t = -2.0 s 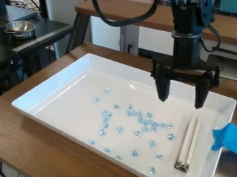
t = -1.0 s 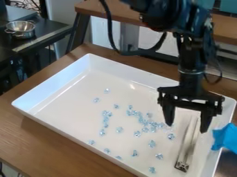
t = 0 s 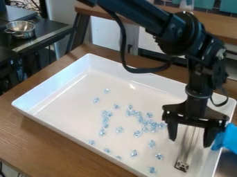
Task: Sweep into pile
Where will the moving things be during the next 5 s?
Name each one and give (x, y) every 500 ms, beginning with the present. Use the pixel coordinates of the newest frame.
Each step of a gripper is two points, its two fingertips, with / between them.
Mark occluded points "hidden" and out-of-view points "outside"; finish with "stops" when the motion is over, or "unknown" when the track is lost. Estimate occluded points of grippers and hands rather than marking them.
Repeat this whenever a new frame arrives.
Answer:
aluminium bar: (189, 142) (183, 140) (167, 135) (141, 126) (106, 119) (85, 109) (59, 96) (72, 92) (124, 78) (158, 109) (160, 123)
blue crystal beads: (131, 125) (131, 125) (128, 124) (119, 122) (101, 121) (83, 113) (59, 103) stops
black robot gripper: (173, 141)/(206, 147) (172, 141)/(193, 146) (159, 136)/(175, 139) (134, 126)/(148, 130) (99, 118)/(112, 123) (78, 109)/(90, 115) (53, 93)/(64, 100) (65, 91)/(78, 97) (116, 80)/(131, 82) (150, 110)/(166, 113) (151, 123)/(167, 127)

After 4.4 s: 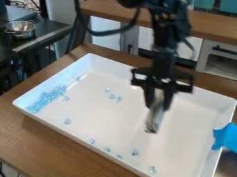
aluminium bar: (158, 106) (160, 120) (161, 134) (163, 147) (141, 138) (120, 127) (91, 115) (76, 107) (79, 94) (99, 73) (110, 79)
blue crystal beads: (58, 104) (58, 104) (58, 104) (58, 104) (57, 104) (56, 104) (54, 103) (53, 102) stops
black robot gripper: (149, 108)/(165, 110) (151, 121)/(167, 124) (152, 134)/(169, 138) (154, 147)/(170, 152) (134, 137)/(148, 143) (113, 126)/(126, 133) (84, 114)/(96, 121) (70, 105)/(82, 112) (73, 92)/(85, 99) (92, 72)/(106, 78) (103, 79)/(117, 83)

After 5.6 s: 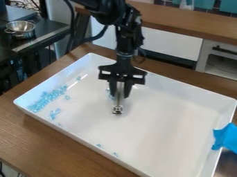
aluminium bar: (120, 95) (98, 93) (81, 92) (82, 84) (101, 81) (136, 100) (149, 124) (142, 139) (130, 138) (105, 125) (79, 115)
blue crystal beads: (52, 102) (51, 101) (50, 101) (49, 102) stops
black robot gripper: (113, 96)/(126, 98) (92, 94)/(104, 95) (75, 92)/(87, 93) (75, 86)/(88, 87) (94, 83)/(108, 84) (129, 102)/(144, 104) (141, 125)/(157, 129) (134, 139)/(149, 144) (122, 137)/(137, 143) (98, 124)/(111, 131) (73, 113)/(85, 120)

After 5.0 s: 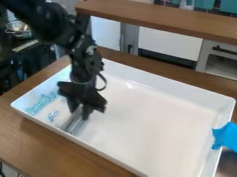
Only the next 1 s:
aluminium bar: (79, 115) (58, 107) (52, 102)
blue crystal beads: (47, 102) (43, 102) (40, 103)
black robot gripper: (73, 113)/(85, 120) (51, 105)/(63, 112) (45, 99)/(57, 107)

